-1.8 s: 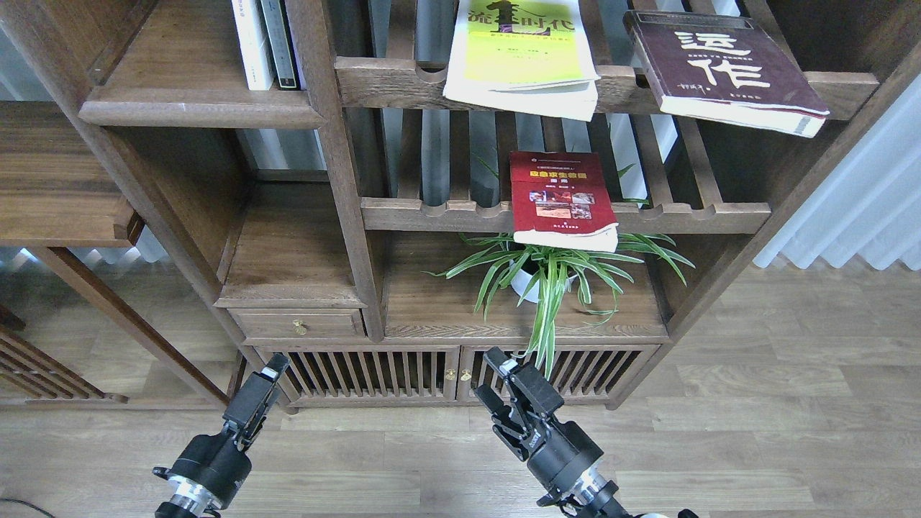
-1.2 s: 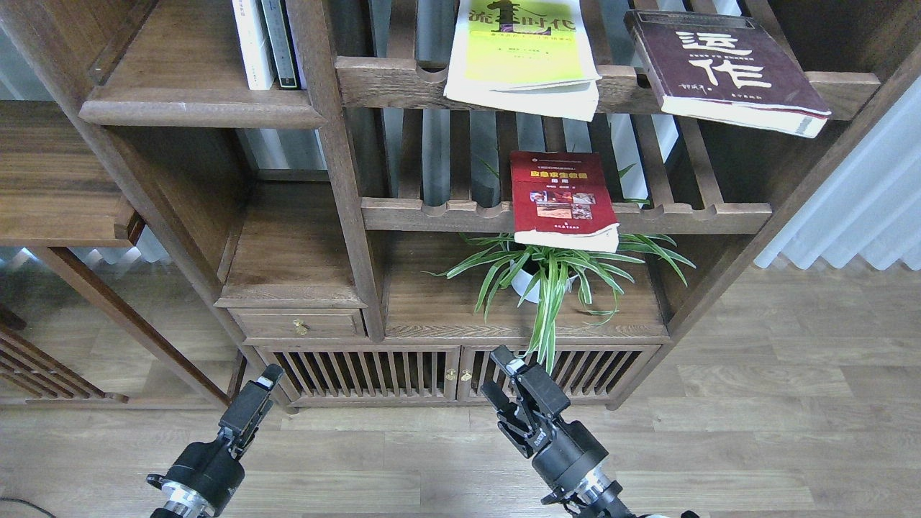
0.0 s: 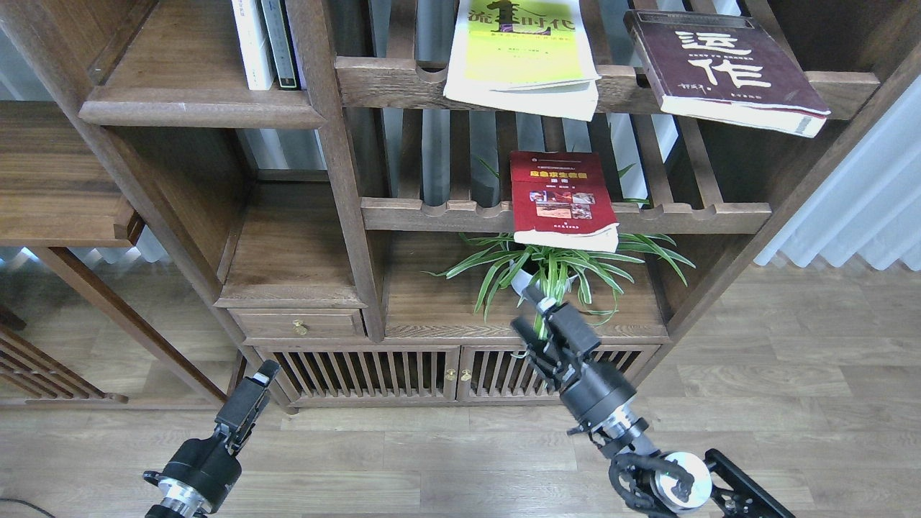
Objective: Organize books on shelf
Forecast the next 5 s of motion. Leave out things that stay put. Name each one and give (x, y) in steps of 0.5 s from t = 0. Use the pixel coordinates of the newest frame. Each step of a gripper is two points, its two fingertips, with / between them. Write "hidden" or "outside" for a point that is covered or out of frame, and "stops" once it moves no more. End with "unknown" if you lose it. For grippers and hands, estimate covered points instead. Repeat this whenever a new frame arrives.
maroon book with white characters: (727, 69) (727, 69) (727, 69) (727, 69) (727, 69) (727, 69) (727, 69) (719, 65) (734, 53) (799, 102) (760, 195)
robot's right gripper: (532, 305)/(483, 340) (565, 215)/(504, 245) (623, 143)/(555, 161) (682, 119)/(612, 125) (711, 110)/(641, 114) (738, 92)/(682, 93) (747, 88)/(716, 87) (756, 87)/(741, 86) (766, 73)/(763, 73) (812, 110)/(809, 109) (845, 239)/(841, 238)

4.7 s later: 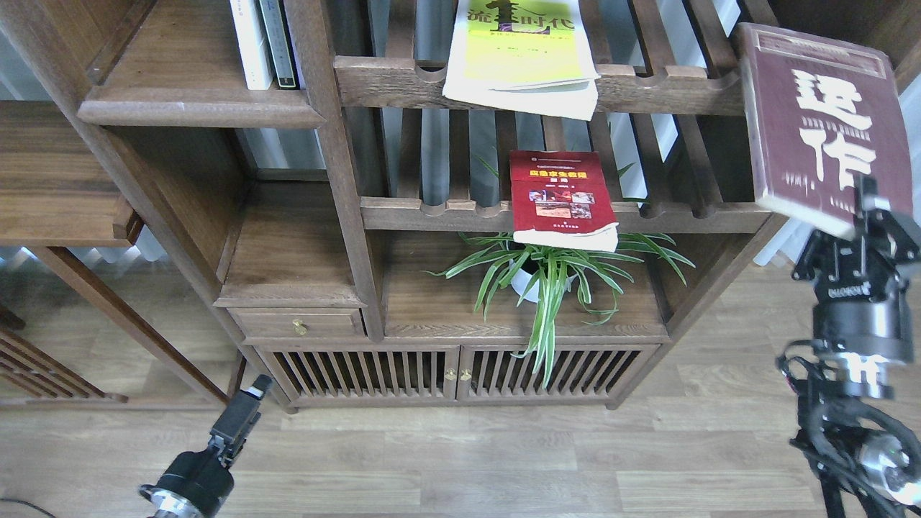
maroon book with white characters: (827, 129) (725, 229) (623, 329) (548, 383) (516, 404) (487, 434) (477, 446) (469, 450) (371, 431) (257, 391) (176, 356)
robot's left gripper: (241, 372)/(295, 403) (253, 375)/(305, 408) (265, 377)/(315, 411) (281, 361)/(333, 391) (349, 370)/(401, 401) (399, 386)/(444, 421) (441, 426)/(470, 457) (433, 439)/(435, 441) (371, 421)/(373, 424) (208, 369)/(210, 372) (150, 329)/(152, 331)
robot's right gripper: (839, 157)/(835, 156) (821, 264)/(817, 263) (732, 316)/(727, 316) (604, 388)/(599, 390) (561, 411)/(556, 413) (525, 443)/(520, 447) (513, 457)/(507, 462) (520, 460)/(499, 476) (538, 446)/(494, 486) (541, 428)/(497, 465) (539, 423)/(495, 460)

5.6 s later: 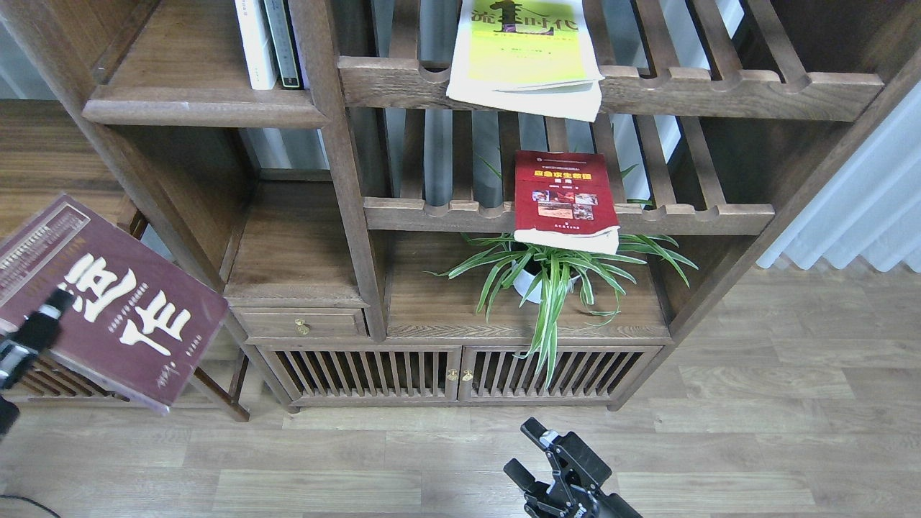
maroon book with white characters: (104, 302) (75, 178) (72, 85) (123, 12) (126, 4) (165, 0) (195, 0) (219, 0) (231, 0) (233, 0) (224, 0)
robot's left gripper: (83, 301)/(86, 304) (25, 147)/(29, 150) outside outside outside outside outside outside outside outside outside

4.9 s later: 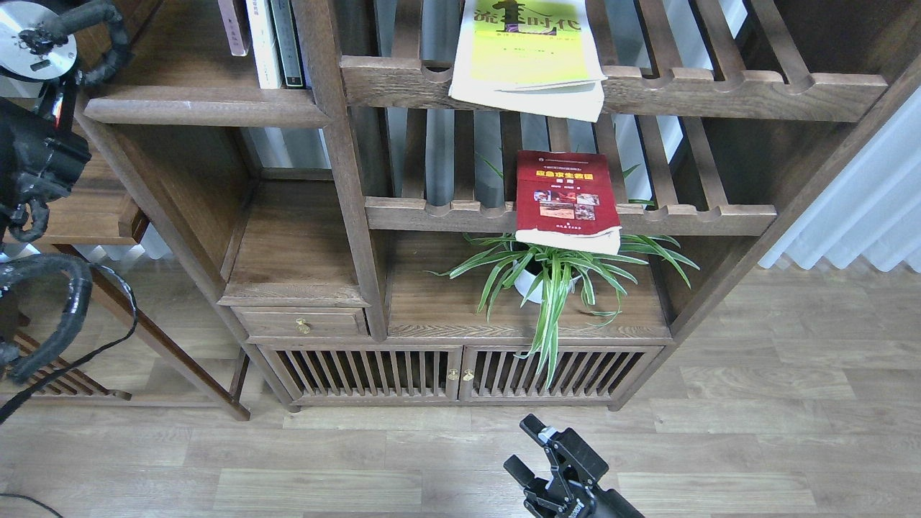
maroon book with white characters: (227, 0) (202, 1) (166, 15) (177, 17) (196, 15) stops
robot's left gripper: outside outside outside outside/(178, 24) (116, 87)/(194, 140) (149, 238)/(211, 280) (119, 279)/(183, 316) stops
robot's right gripper: (533, 421)/(489, 457) (534, 421)/(491, 456) (535, 422)/(491, 457) (537, 421)/(493, 456) (540, 409)/(497, 444) (542, 290)/(494, 336) (500, 230)/(448, 280) (483, 178)/(426, 223) (544, 124)/(479, 155) (537, 76)/(483, 100) (550, 70)/(546, 71)

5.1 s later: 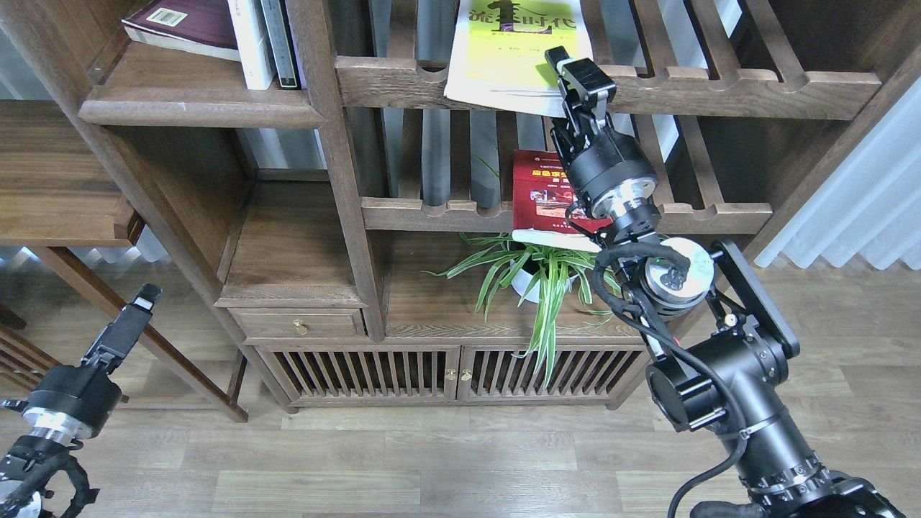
yellow-green book: (522, 49) (527, 29) (545, 9) (649, 45) (747, 97) (771, 206) (749, 305) (711, 356) (638, 376) (562, 384) (505, 391)
robot's left gripper: (117, 280)/(181, 315) (118, 280)/(183, 315) (150, 292)/(211, 326) (152, 296)/(213, 329) (160, 296)/(219, 330) (169, 299)/(227, 334) (177, 302)/(233, 337) (210, 322)/(262, 359) (228, 342)/(284, 370) (210, 357)/(270, 381) (234, 380)/(290, 406)
robot's right gripper: (550, 70)/(547, 71) (530, 64)/(526, 65) (567, 7)/(562, 8) (703, 66)/(699, 65) (762, 150)/(759, 149) (773, 241)/(770, 241) (785, 319)/(781, 319) (721, 382)/(716, 382) (664, 401)/(659, 402) (582, 391)/(577, 393) (525, 388)/(520, 391)

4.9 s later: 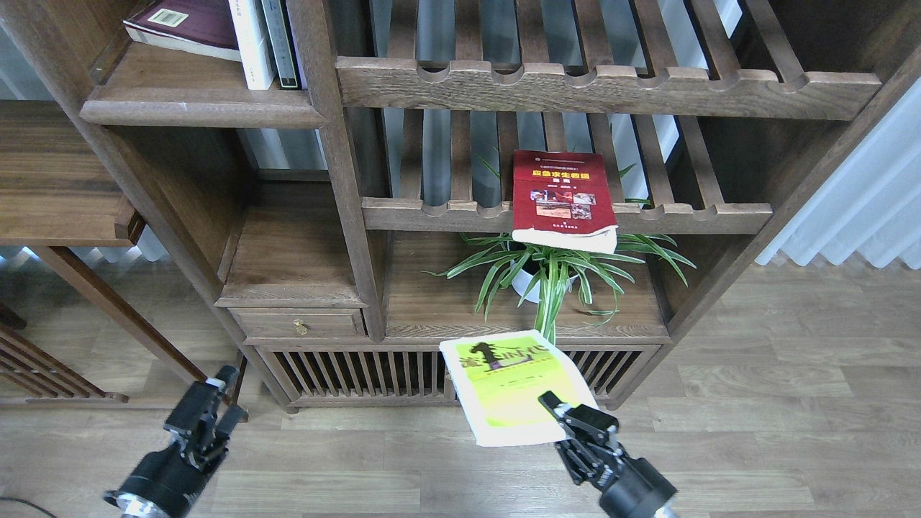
yellow-green book: (518, 388) (471, 399) (446, 405) (429, 412) (427, 416) (420, 424) (396, 443) (360, 423) (299, 404) (226, 385) (141, 354)
robot's left gripper: (218, 374)/(276, 398) (253, 374)/(309, 400) (279, 372)/(332, 399) (300, 375)/(352, 406) (302, 376)/(351, 406) (335, 387)/(378, 419) (371, 411)/(380, 418) (348, 405)/(350, 406) (280, 364)/(283, 367) (214, 348)/(216, 351) (124, 311)/(127, 314)
robot's right gripper: (541, 396)/(537, 398) (496, 397)/(491, 400) (472, 416)/(468, 419) (458, 418)/(454, 421) (459, 418)/(455, 422) (444, 434)/(440, 438) (429, 453)/(424, 459) (457, 438)/(414, 489) (499, 392)/(453, 436) (518, 376)/(470, 415) (543, 346)/(492, 373)

